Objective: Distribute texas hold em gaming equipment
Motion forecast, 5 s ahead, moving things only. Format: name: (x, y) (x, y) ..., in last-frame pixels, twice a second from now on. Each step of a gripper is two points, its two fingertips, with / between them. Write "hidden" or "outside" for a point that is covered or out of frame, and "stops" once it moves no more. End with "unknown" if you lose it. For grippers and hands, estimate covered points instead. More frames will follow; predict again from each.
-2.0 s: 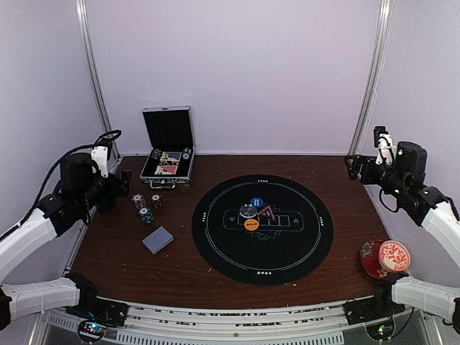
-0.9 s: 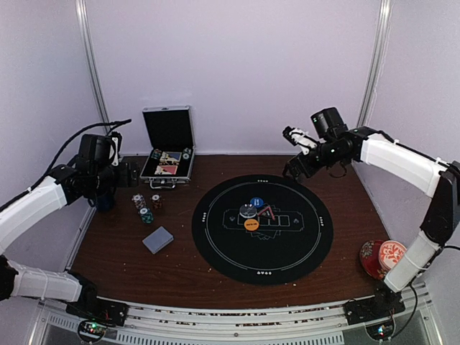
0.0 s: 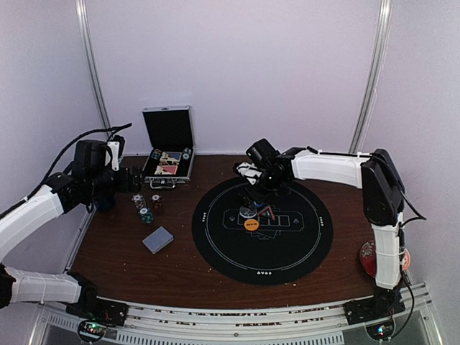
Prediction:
clear round dealer button: (248, 211) (248, 211) (249, 212) hidden hidden hidden (322, 208) (324, 216) (324, 220) stops
right gripper: (254, 207)/(243, 198) (253, 218)/(241, 208) (252, 220)/(241, 210) (249, 219)/(239, 209) (249, 219)/(239, 209) (278, 218)/(269, 208) (316, 217)/(308, 206) (327, 224)/(319, 214) (327, 229)/(318, 217) (312, 202)/(302, 192) (271, 182)/(262, 174)

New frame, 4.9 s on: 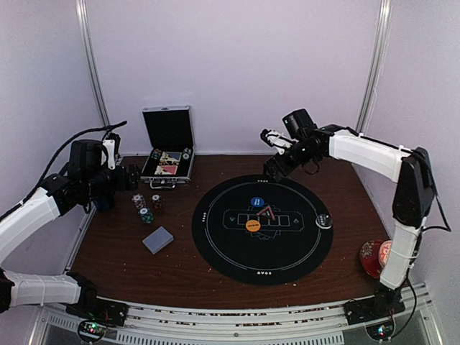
blue small blind button: (257, 202) (257, 202) (257, 202) hidden hidden hidden hidden hidden hidden hidden (264, 268)
right gripper: (273, 180)/(264, 172) (256, 195)/(247, 187) (257, 204)/(249, 197) (257, 208)/(249, 200) (256, 208)/(248, 201) (254, 208)/(247, 201) (251, 208)/(245, 201) (246, 210)/(240, 205) (236, 233)/(231, 227) (246, 257)/(242, 250) (256, 269)/(253, 261)

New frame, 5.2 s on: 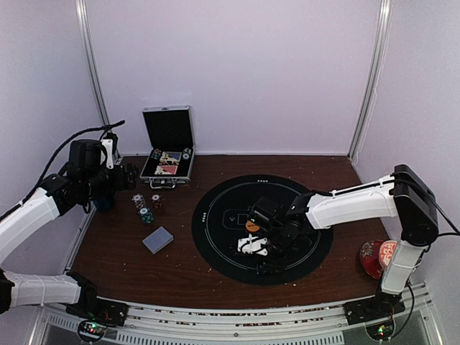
right gripper: (261, 275)/(259, 267) (260, 277)/(258, 269) (264, 275)/(262, 267) (265, 275)/(262, 268) (267, 276)/(264, 268) (267, 280)/(263, 272) (269, 281)/(266, 270) (260, 255)/(251, 244) (253, 233)/(239, 225) (258, 232)/(244, 224) (257, 234)/(245, 226)

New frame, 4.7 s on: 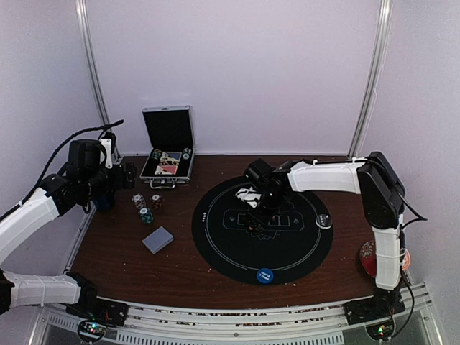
orange big blind button: (253, 226) hidden hidden hidden hidden hidden hidden hidden hidden hidden (264, 180)
right gripper: (258, 233)/(245, 225) (256, 236)/(244, 227) (252, 235)/(243, 226) (249, 233)/(242, 225) (249, 224)/(242, 217) (249, 214)/(243, 207) (256, 191)/(250, 184) (259, 185)/(252, 177) (260, 186)/(253, 177) (261, 186)/(253, 177) (273, 183)/(264, 174)

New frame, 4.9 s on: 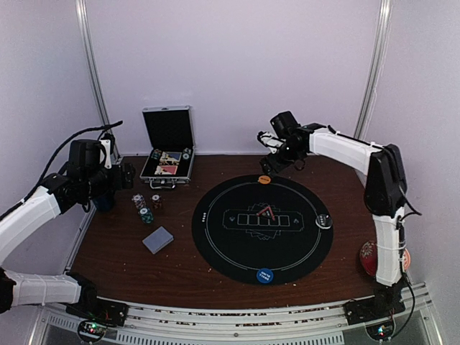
red and black triangular all-in marker: (267, 213) (267, 213) (265, 212) (262, 210) (249, 208) (232, 208) (227, 207) (221, 206) stops
left gripper: (133, 185)/(134, 168) (133, 185)/(135, 169) (133, 185)/(135, 169) (133, 185)/(135, 169) (133, 185)/(135, 169) (133, 185)/(135, 169) (135, 184)/(137, 168) (137, 183)/(138, 166) (147, 185)/(148, 169) (145, 192)/(146, 176) (147, 198)/(149, 184)
right gripper: (269, 175)/(261, 165) (286, 207)/(273, 198) (279, 222)/(266, 213) (267, 221)/(257, 212) (254, 217)/(245, 208) (240, 212)/(231, 202) (252, 208)/(241, 195) (265, 204)/(252, 189) (267, 199)/(254, 182) (271, 193)/(259, 176) (277, 188)/(265, 171)

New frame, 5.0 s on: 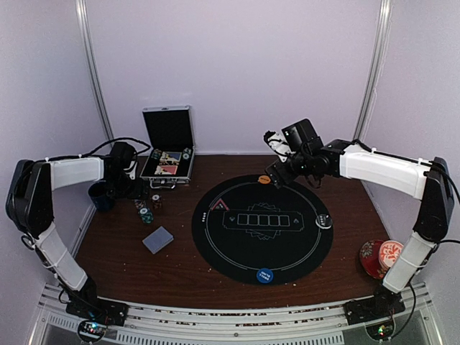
left gripper: (147, 198)/(149, 185) (145, 200)/(146, 187) (143, 201)/(144, 190) (142, 201)/(142, 192) (142, 201)/(141, 193) (142, 200)/(141, 193) (141, 199)/(140, 192) (140, 194)/(139, 187) (157, 192)/(159, 186) (198, 225)/(203, 219) (237, 269)/(244, 262)
right gripper: (277, 188)/(266, 171) (277, 190)/(265, 173) (276, 191)/(265, 175) (275, 192)/(264, 176) (275, 193)/(263, 176) (275, 194)/(263, 177) (275, 195)/(262, 177) (275, 195)/(262, 178) (278, 192)/(266, 175) (285, 187)/(275, 169) (290, 183)/(281, 165)

